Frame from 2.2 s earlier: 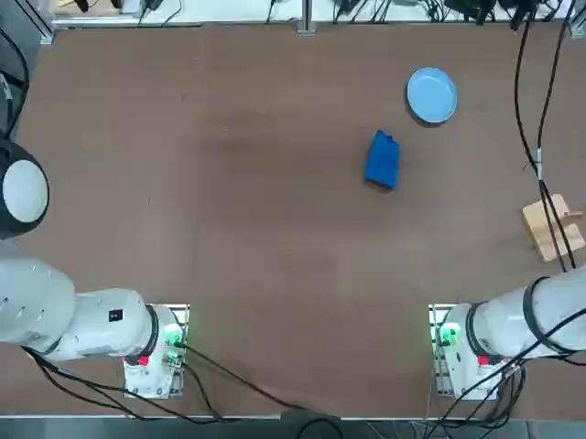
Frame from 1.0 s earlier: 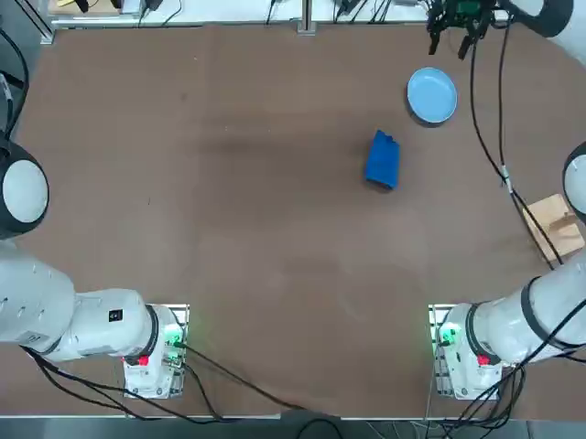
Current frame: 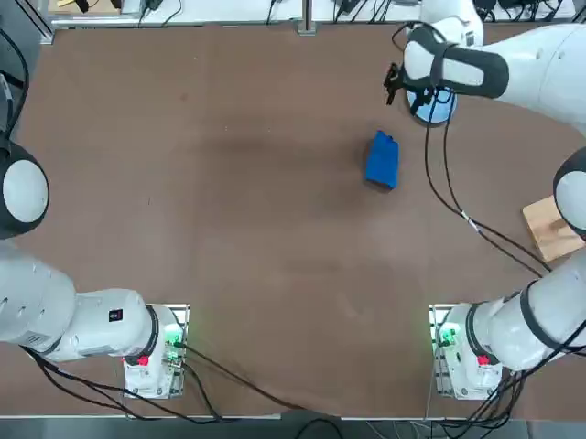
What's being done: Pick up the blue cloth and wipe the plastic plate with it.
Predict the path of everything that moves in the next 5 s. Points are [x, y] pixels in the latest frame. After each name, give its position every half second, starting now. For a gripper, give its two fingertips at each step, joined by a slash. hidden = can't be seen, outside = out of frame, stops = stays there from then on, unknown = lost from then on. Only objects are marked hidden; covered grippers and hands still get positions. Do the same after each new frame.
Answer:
blue cloth: [383, 160] [383, 160] [383, 160] [383, 160] [383, 160] [383, 160] [383, 161] [382, 162] [381, 162] [382, 158] [390, 139]
right gripper: [388, 104]/[413, 113] [377, 125]/[400, 135] [370, 136]/[392, 147] [367, 143]/[389, 153] [368, 147]/[389, 157] [369, 151]/[391, 160] [370, 154]/[390, 162] [373, 156]/[387, 162] [377, 156]/[383, 159] [380, 149]/[384, 151] [388, 125]/[393, 128]

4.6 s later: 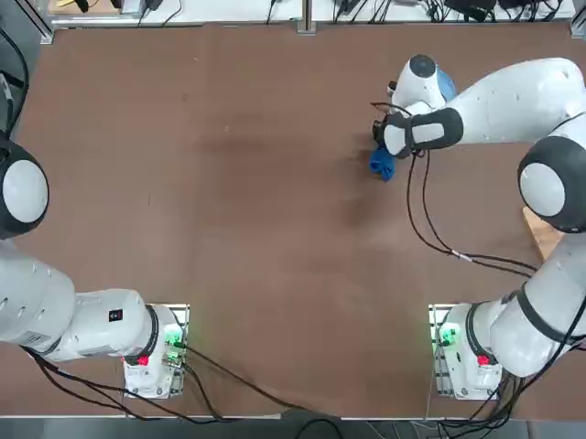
blue cloth: [383, 156] [395, 132] [416, 109] [448, 93] [458, 94] [457, 99] [455, 99] [452, 99] [450, 99] stops
right gripper: [380, 146]/[385, 149] [393, 118]/[398, 121] [415, 94]/[419, 96] [444, 79]/[449, 80] [453, 80]/[458, 82] [453, 87]/[458, 89] [451, 88]/[456, 89] [448, 88]/[452, 90] [444, 89]/[449, 91] stops

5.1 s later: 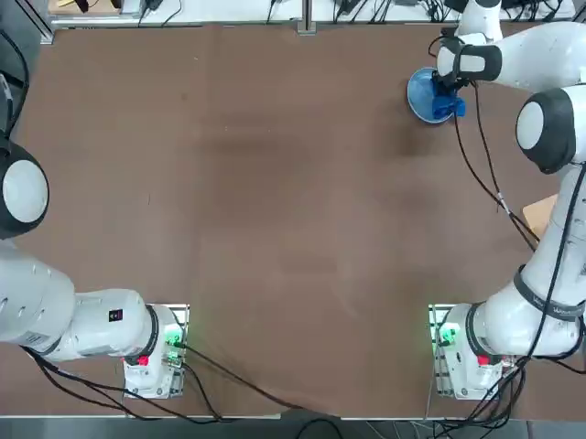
blue cloth: [447, 100] [445, 100] [437, 98] [424, 95] [423, 90] [431, 88] [435, 90] [439, 92] [432, 96] [430, 93] [432, 85]
right gripper: [440, 91]/[445, 92] [438, 92]/[443, 94] [429, 90]/[434, 92] [417, 85]/[421, 87] [416, 78]/[420, 80] [425, 77]/[429, 79] [429, 81]/[434, 83] [433, 86]/[438, 88] [425, 89]/[430, 91] [423, 83]/[427, 85] [426, 72]/[430, 74]

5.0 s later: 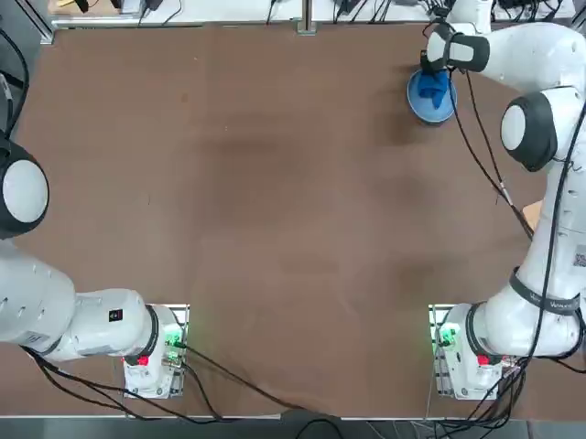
blue cloth: [432, 85] [440, 87] [439, 93] [430, 98] [426, 95] [428, 92] [433, 94] [438, 96] [435, 97] stops
right gripper: [426, 72]/[430, 74] [437, 78]/[441, 80] [436, 87]/[440, 89] [425, 91]/[429, 93] [419, 86]/[423, 88] [421, 83]/[426, 85] [428, 86]/[433, 88] [435, 89]/[440, 91] [431, 89]/[435, 91] [422, 89]/[427, 91] [425, 88]/[429, 90]

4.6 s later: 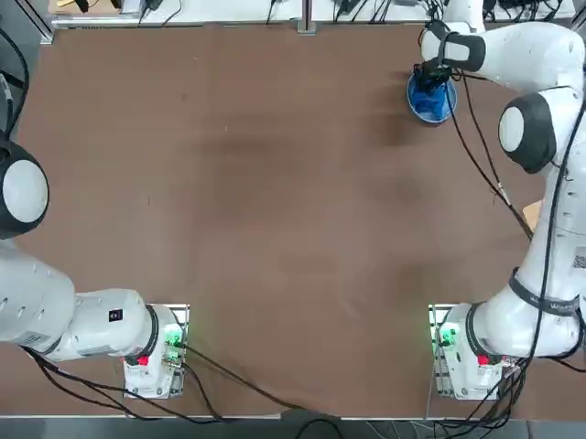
blue cloth: [428, 98] [433, 97] [438, 95] [442, 94] [435, 94] [434, 88] [432, 79] [429, 70] [422, 68] [398, 86] [387, 114]
right gripper: [420, 89]/[425, 91] [426, 88]/[431, 90] [432, 87]/[437, 89] [439, 86]/[443, 88] [429, 87]/[434, 89] [429, 74]/[434, 76] [427, 65]/[431, 67] [424, 55]/[429, 57] [416, 52]/[421, 54] [393, 68]/[398, 70] [382, 96]/[387, 98]

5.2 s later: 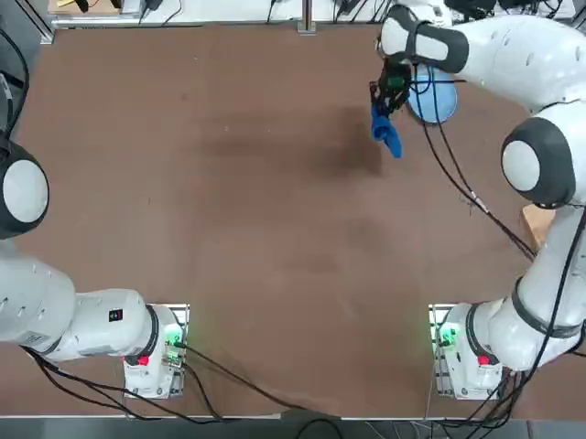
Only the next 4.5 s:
blue cloth: [384, 129] [379, 142] [376, 150] stops
right gripper: [379, 112]/[384, 114] [374, 127]/[381, 128] [369, 128]/[383, 131] [371, 110]/[394, 114] [397, 79]/[420, 81] [422, 57]/[446, 59] [439, 42]/[465, 44] [455, 26]/[483, 29] [464, 21]/[494, 23] [466, 19]/[495, 21]

